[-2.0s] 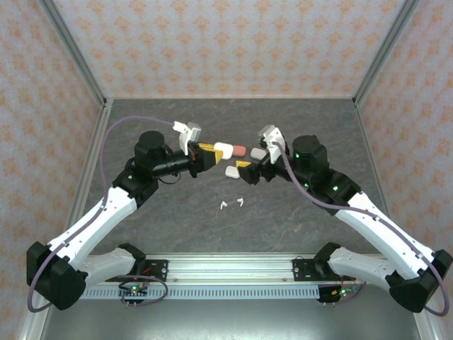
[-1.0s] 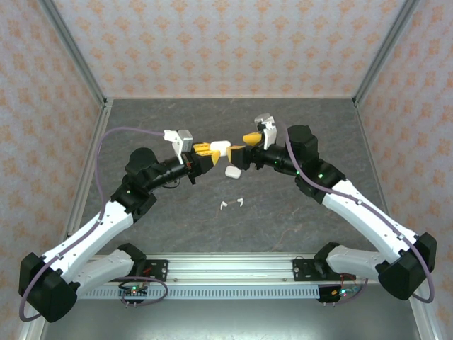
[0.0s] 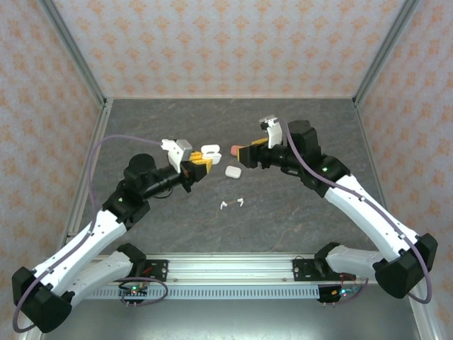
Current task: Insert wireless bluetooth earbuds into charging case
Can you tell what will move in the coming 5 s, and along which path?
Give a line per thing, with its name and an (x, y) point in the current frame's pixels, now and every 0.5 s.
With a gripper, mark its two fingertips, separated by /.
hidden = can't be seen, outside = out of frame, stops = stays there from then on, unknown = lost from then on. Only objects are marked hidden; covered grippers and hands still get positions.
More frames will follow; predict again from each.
white charging case: (211, 154) (205, 162) (200, 167) (200, 167) (200, 167) (202, 168) (210, 169) (216, 169) stops
white earbud: (224, 205) (224, 205) (224, 205) hidden hidden (222, 201) hidden (226, 159) (216, 162) (213, 164) (213, 165)
robot's left gripper: (209, 159)/(212, 162) (199, 171)/(201, 174) (198, 171)/(201, 174) (198, 171)/(201, 174) (198, 171)/(201, 174) (198, 172)/(201, 174) (210, 174)/(212, 176) (216, 172)/(218, 175) stops
robot's right gripper: (236, 155)/(248, 145) (222, 198)/(231, 192) (217, 202)/(224, 197) (217, 208)/(222, 204) (219, 207)/(222, 205) (223, 192)/(226, 189) (235, 161)/(238, 157) (224, 162)/(227, 158) (215, 166)/(217, 161) (214, 171)/(216, 166) (211, 173)/(213, 165)

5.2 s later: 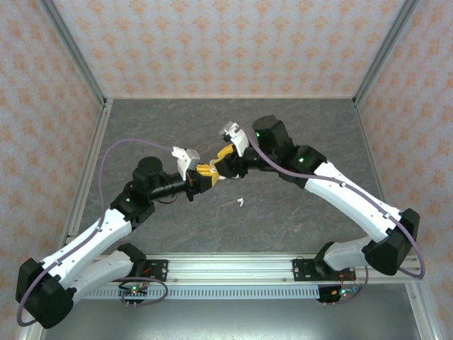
white charging case: (217, 169) (217, 163) (211, 157) (207, 157) (206, 157) (206, 158) (206, 158) (207, 157) (210, 155) (213, 155) (214, 155)
white earbud: (213, 165) (212, 164) (206, 158) (203, 159) (202, 159) (202, 159) (202, 159) (202, 158) (205, 156) (209, 156) (210, 157)
white earbud: (241, 202) (241, 202) (241, 202) (241, 202) (241, 202) (241, 202) (241, 202) hidden hidden hidden (217, 149)
robot's left gripper: (217, 173)/(219, 176) (215, 167)/(217, 170) (209, 161)/(211, 165) (204, 162)/(206, 166) (204, 163)/(206, 166) (204, 163)/(206, 166) (204, 164)/(206, 167) (203, 163)/(206, 166) (208, 159)/(210, 162) (212, 159)/(215, 162) (213, 159)/(215, 162)
robot's right gripper: (212, 168)/(216, 158) (231, 147)/(243, 136) (242, 173)/(256, 170) (231, 199)/(244, 196) (232, 200)/(242, 197) (233, 203)/(240, 200) (234, 203)/(239, 201) (235, 183)/(240, 180) (234, 152)/(239, 148) (222, 143)/(226, 138) (215, 150)/(219, 145)

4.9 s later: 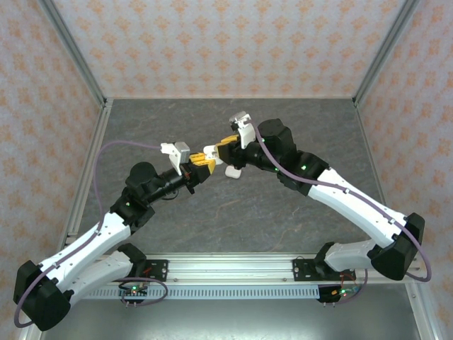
white charging case: (214, 155) (214, 156) (214, 155) (214, 155) (216, 156) (217, 158) (222, 159) (235, 160) (252, 166) (258, 174) (260, 177)
robot's left gripper: (213, 159)/(215, 162) (213, 159)/(215, 162) (213, 159)/(215, 162) (213, 159)/(215, 162) (215, 160)/(217, 163) (217, 160)/(219, 163) (219, 161)/(221, 164) (223, 158)/(226, 160) (252, 166)/(255, 167) (262, 181)/(265, 182) (262, 177)/(265, 177)
robot's right gripper: (214, 150)/(218, 144) (216, 153)/(220, 148) (213, 155)/(218, 149) (216, 151)/(230, 137) (216, 151)/(229, 139) (210, 159)/(216, 149) (217, 159)/(223, 144) (246, 143)/(270, 130) (281, 145)/(311, 140) (286, 148)/(317, 144) (286, 151)/(316, 145)

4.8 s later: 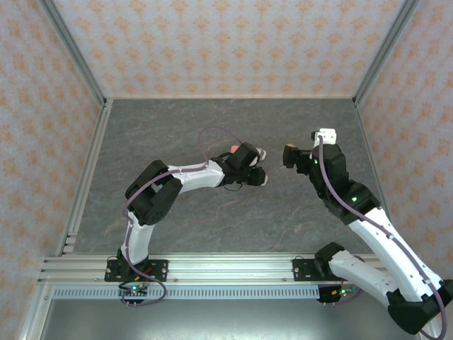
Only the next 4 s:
robot's left gripper: (263, 178)/(266, 179) (260, 175)/(266, 176) (256, 173)/(265, 175) (222, 150)/(239, 154) (153, 150)/(182, 149) (134, 156)/(162, 155) (132, 162)/(158, 161) (139, 157)/(164, 156) (141, 155)/(166, 154)
robot's right gripper: (286, 149)/(316, 144) (286, 151)/(316, 146) (286, 153)/(316, 147) (296, 158)/(326, 155) (312, 169)/(339, 172) (302, 164)/(327, 165) (304, 156)/(328, 157) stops

